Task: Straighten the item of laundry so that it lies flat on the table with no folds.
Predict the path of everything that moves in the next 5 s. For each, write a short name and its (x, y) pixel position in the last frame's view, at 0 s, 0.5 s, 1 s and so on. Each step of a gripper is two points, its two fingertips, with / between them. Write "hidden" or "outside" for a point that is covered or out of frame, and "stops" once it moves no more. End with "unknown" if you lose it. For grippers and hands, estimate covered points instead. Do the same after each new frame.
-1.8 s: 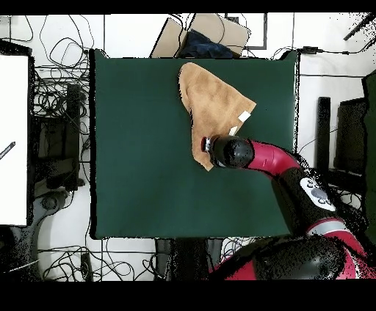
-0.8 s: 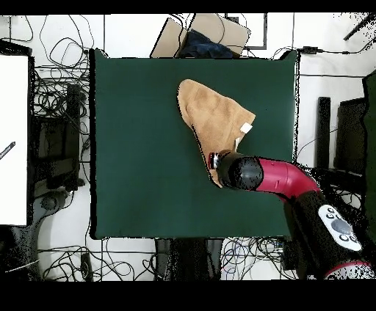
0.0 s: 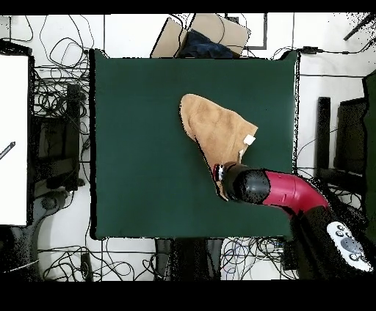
tan towel: (219, 139) (214, 150) (197, 163) (188, 166) (180, 169) (174, 165) (177, 147) (176, 143) (178, 142) (182, 142) (196, 145)
gripper: (225, 169)/(225, 169) (210, 183)/(210, 183) (182, 190)/(182, 190) (167, 190)/(167, 190) (168, 184)/(168, 184) (173, 178)/(173, 178) (168, 154)/(168, 154) (165, 149)/(165, 149) (185, 150)/(185, 150) (196, 158)/(196, 158) (223, 159)/(223, 159)

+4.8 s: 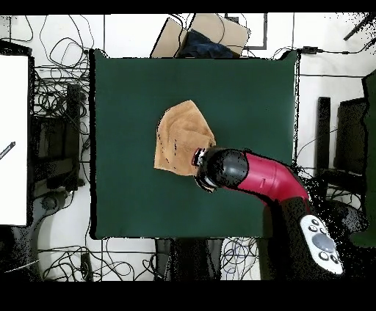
tan towel: (186, 143) (211, 147) (228, 142) stops
gripper: (209, 159)/(209, 159) (239, 155)/(239, 155) (245, 148)/(258, 152) (245, 147)/(257, 151) (238, 149)/(251, 152) (228, 152)/(241, 154) (219, 150)/(231, 152) (206, 151)/(218, 152) (197, 152)/(209, 153) (193, 158)/(205, 158) (193, 158)/(204, 159)

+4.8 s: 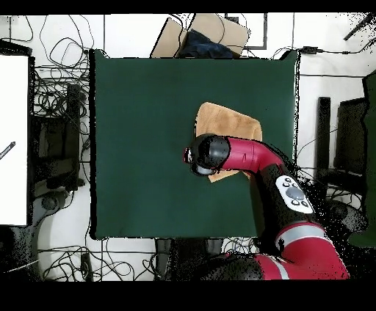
gripper: (193, 158)/(204, 159) (195, 155)/(206, 156) (196, 149)/(207, 150) (190, 146)/(201, 147) (188, 142)/(198, 143) (188, 140)/(198, 141) (189, 128)/(199, 129) (190, 121)/(202, 123) (190, 124)/(201, 125) (194, 130)/(205, 132) (196, 133)/(206, 135)

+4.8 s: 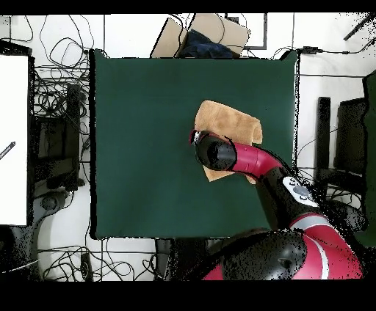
tan towel: (227, 140) (228, 140) (229, 140) (229, 140) (229, 141) (222, 147) (200, 147) (191, 151) (184, 155) stops
gripper: (196, 133)/(206, 135) (196, 133)/(206, 135) (197, 133)/(206, 135) (203, 134)/(203, 134) (201, 137)/(201, 137) (197, 143)/(197, 143) (178, 142)/(178, 142) (163, 151)/(168, 150) (158, 152)/(170, 151) (158, 152)/(170, 152) (169, 153)/(182, 153)

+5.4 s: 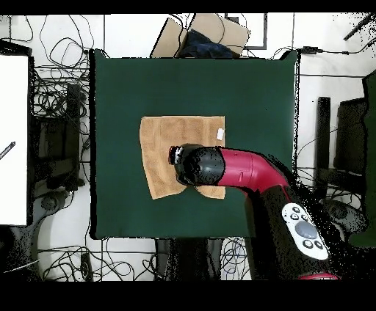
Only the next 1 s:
gripper: (182, 152)/(194, 154) (196, 145)/(209, 147) (216, 140)/(230, 143)

